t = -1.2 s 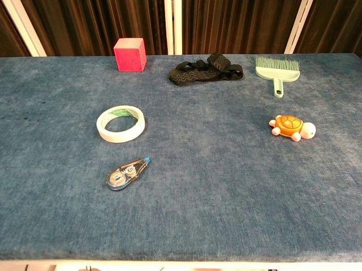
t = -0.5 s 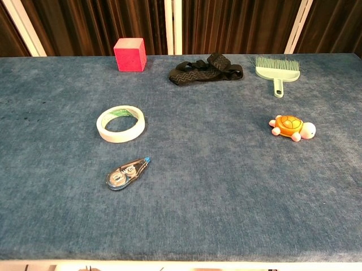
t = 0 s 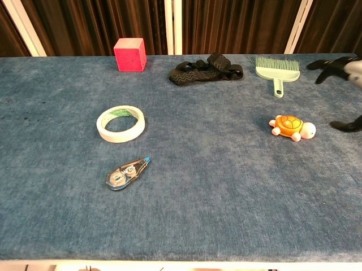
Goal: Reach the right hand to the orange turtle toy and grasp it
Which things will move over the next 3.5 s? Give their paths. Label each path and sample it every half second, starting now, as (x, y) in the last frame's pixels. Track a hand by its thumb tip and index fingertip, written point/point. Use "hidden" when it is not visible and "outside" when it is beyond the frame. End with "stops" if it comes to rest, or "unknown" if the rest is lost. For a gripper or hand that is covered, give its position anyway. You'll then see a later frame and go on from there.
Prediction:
right robot hand: (330, 124)/(307, 67) (303, 135)/(283, 91) (294, 135)/(283, 113) (290, 128)/(282, 112) (291, 129)/(284, 114) (294, 133)/(287, 119) (298, 133)/(285, 104) (305, 134)/(284, 85)

